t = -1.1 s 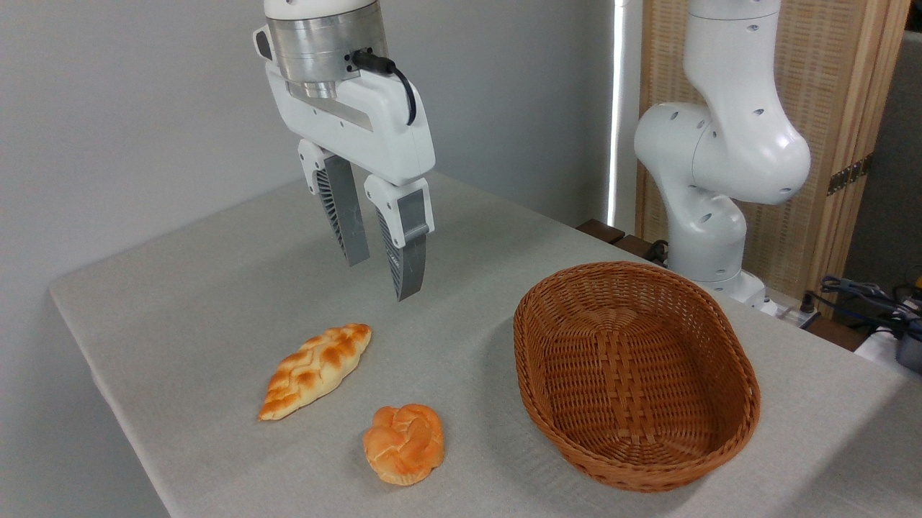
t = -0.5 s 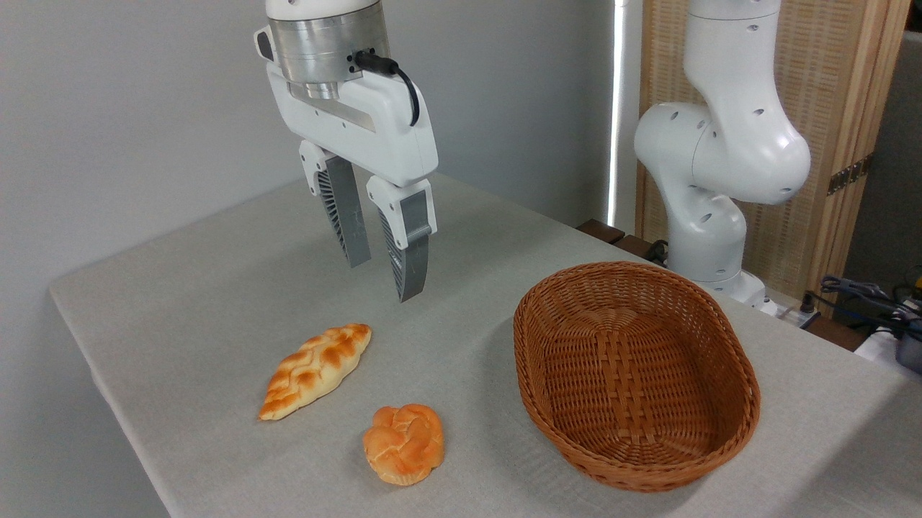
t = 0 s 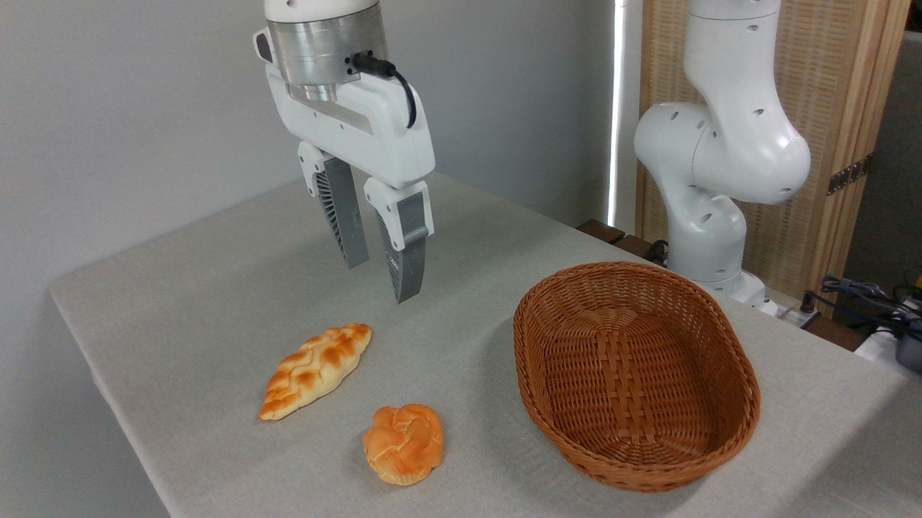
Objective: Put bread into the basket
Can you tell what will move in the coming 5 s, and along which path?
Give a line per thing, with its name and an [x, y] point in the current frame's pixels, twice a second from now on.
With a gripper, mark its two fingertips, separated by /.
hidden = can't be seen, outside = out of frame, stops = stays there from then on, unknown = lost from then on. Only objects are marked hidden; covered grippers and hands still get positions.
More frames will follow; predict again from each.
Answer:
long braided bread loaf: [316, 371] [316, 371] [316, 371] [316, 371] [313, 369] [399, 346] [494, 322] [590, 297] [606, 308] [613, 323] [619, 337]
white gripper with gray fingers: [357, 265]/[408, 298] [318, 302]/[368, 334] [299, 335]/[348, 369] [301, 346]/[347, 379] [311, 352]/[332, 367] [401, 334]/[415, 347] [499, 313]/[509, 327] [597, 293]/[603, 307] [607, 292]/[615, 312] [608, 294]/[617, 321] [594, 290]/[607, 326]

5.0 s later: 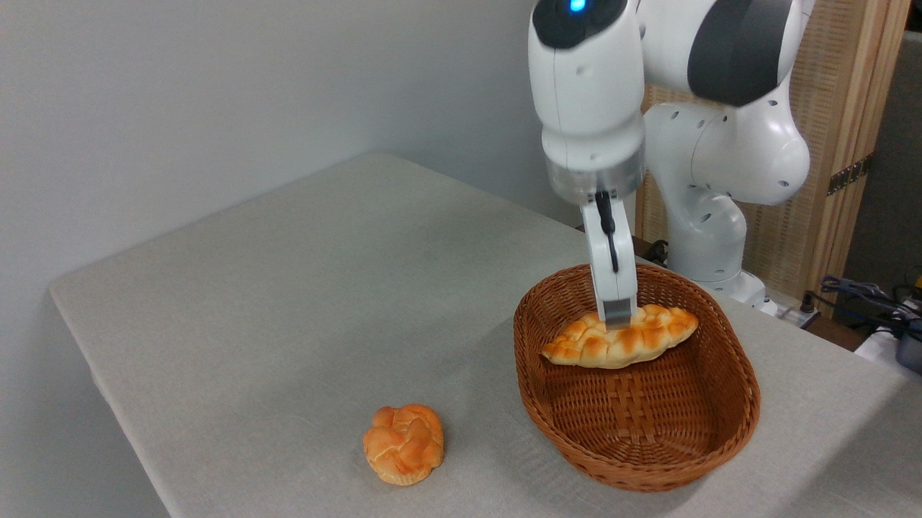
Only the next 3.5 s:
white gripper with gray fingers: [609, 295]/[619, 328] [459, 249]/[490, 304] [413, 242]/[451, 295] [393, 245]/[435, 290] [373, 247]/[420, 285] [372, 252]/[421, 286] [377, 255]/[426, 291] [379, 258]/[428, 294]

